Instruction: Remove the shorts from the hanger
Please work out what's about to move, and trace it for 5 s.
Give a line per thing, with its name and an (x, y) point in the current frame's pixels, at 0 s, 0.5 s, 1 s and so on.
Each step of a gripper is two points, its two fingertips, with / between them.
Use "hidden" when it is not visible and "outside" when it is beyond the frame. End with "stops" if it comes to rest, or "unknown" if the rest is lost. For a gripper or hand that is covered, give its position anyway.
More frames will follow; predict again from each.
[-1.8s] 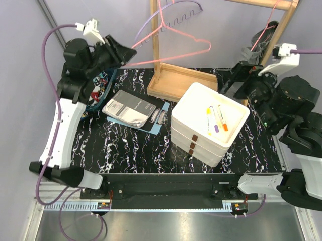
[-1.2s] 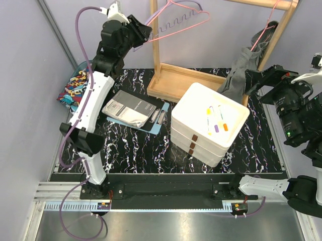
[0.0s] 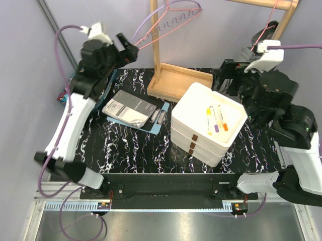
pink wire hanger: (262, 38) (262, 38) hidden (262, 38) (258, 38) (244, 36) (214, 30) (186, 35) (160, 52) (151, 58) (149, 65)
grey shorts: (244, 68) (244, 68) (244, 68) (244, 68) (242, 67) (232, 66) (207, 62) (173, 76) (156, 94) (150, 102) (147, 106)
robot's left gripper: (120, 55)/(137, 49) (107, 92)/(122, 89) (116, 92)/(131, 91) (118, 96)/(134, 103) (118, 96)/(134, 103) (118, 97)/(135, 104) (119, 98)/(136, 104) (117, 93)/(134, 99) (124, 86)/(141, 91) (136, 90)/(145, 91) (140, 93)/(140, 93)
robot's right gripper: (213, 70)/(239, 70) (178, 78)/(200, 74) (215, 37)/(236, 43) (245, 34)/(258, 42) (241, 41)/(250, 47) (233, 40)/(233, 40) (198, 30)/(198, 30) (173, 32)/(173, 32) (146, 59)/(146, 59) (137, 66)/(137, 66) (135, 64)/(148, 67)

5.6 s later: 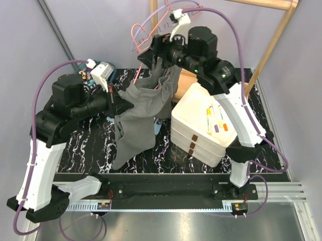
pink wire hanger: (145, 73) (148, 79) (151, 79) (152, 75) (154, 74) (160, 73) (172, 73) (167, 71) (191, 91) (212, 93) (215, 83)
grey shorts: (143, 111) (142, 116) (141, 114) (141, 110) (137, 109) (130, 107) (118, 109) (101, 117) (100, 112) (102, 67) (85, 56)
robot's left gripper: (133, 105)/(134, 105) (133, 110)/(133, 110) (116, 105)/(128, 108) (115, 114)/(122, 115) (102, 113)/(102, 113) (95, 114)/(95, 114) (78, 115)/(78, 115) (90, 106)/(91, 106) (89, 79)/(89, 79) (81, 16)/(81, 16) outside
robot's right gripper: (139, 57)/(154, 52) (136, 66)/(143, 62) (144, 62)/(144, 62) (150, 53)/(150, 53) (157, 50)/(157, 50) (169, 45)/(169, 45) (182, 47)/(182, 47) (166, 47)/(166, 47) (196, 65)/(196, 65) (217, 66)/(217, 66) (221, 55)/(221, 55)

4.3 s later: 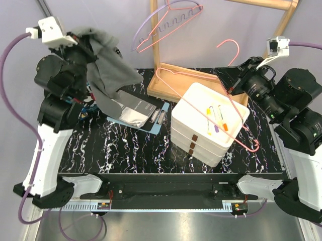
pink wire hanger: (211, 96) (214, 86) (210, 79) (207, 82) (205, 83) (206, 83) (205, 85) (202, 89) (204, 86) (209, 84) (209, 86)
grey shorts: (107, 70) (90, 59) (74, 53) (79, 67) (82, 76) (86, 78) (86, 80) (83, 80) stops
robot's left gripper: (85, 34)/(85, 34) outside outside (69, 45)/(69, 45) (68, 61)/(68, 61) (78, 77)/(77, 75) (80, 87)/(75, 71) (92, 94)/(90, 76) (132, 87)/(144, 80) (193, 103)/(210, 125) (206, 99)/(222, 122)
robot's right gripper: (215, 68)/(215, 68) (221, 60)/(221, 60) (206, 46)/(206, 46) (202, 52)/(202, 52) (203, 54)/(203, 54) (204, 54)/(204, 54) (203, 56)/(203, 56) (199, 62)/(199, 62) (207, 58)/(207, 58) (221, 59)/(221, 59) (222, 61)/(222, 61)

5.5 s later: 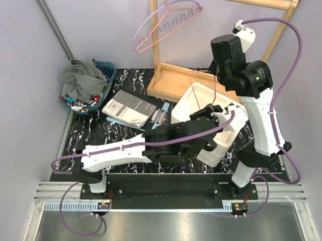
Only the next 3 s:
pink wire hanger: (205, 90) (194, 71) (168, 43) (187, 26) (188, 27) (190, 26) (191, 24)
robot's left gripper: (210, 105)/(210, 106) (191, 92)/(191, 92) (156, 57)/(156, 57) (164, 28)/(164, 28) (166, 31)/(166, 31) (148, 42)/(158, 37) (129, 68)/(144, 64)
robot's right gripper: (217, 64)/(217, 64) (210, 67)/(232, 74) (236, 70)/(258, 76) (239, 69)/(262, 76) (249, 68)/(273, 76) (237, 70)/(260, 76) (213, 77)/(234, 82)

